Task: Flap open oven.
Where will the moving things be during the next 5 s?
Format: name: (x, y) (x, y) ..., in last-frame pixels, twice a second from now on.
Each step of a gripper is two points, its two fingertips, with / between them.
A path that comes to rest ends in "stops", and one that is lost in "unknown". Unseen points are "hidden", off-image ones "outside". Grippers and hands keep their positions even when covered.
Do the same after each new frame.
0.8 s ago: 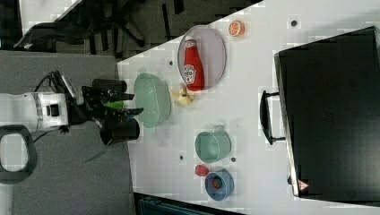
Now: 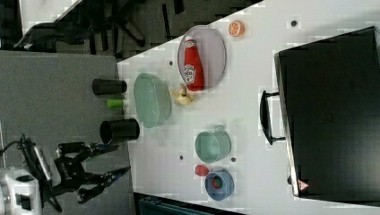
oven door with black handle: (281, 117) (281, 117) (281, 117) (281, 117) (281, 117) (281, 117) (281, 117) (277, 117) (273, 116) (268, 116) (269, 115)
black robot gripper: (118, 147)/(131, 167) (146, 141)/(155, 155) (174, 135)/(180, 143) (207, 131)/(212, 134) (248, 129)/(252, 130) (265, 125)/(270, 125) (271, 119)/(276, 118) (265, 118)/(269, 118) (257, 118)/(262, 118) (250, 117)/(254, 118) (253, 120)/(257, 120)

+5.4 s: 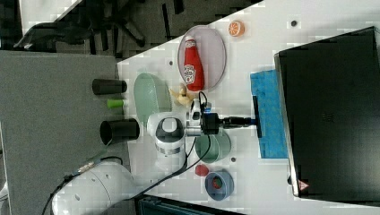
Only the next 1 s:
black robot gripper: (256, 122)/(259, 122) (248, 115)/(251, 116) (190, 106)/(193, 110)

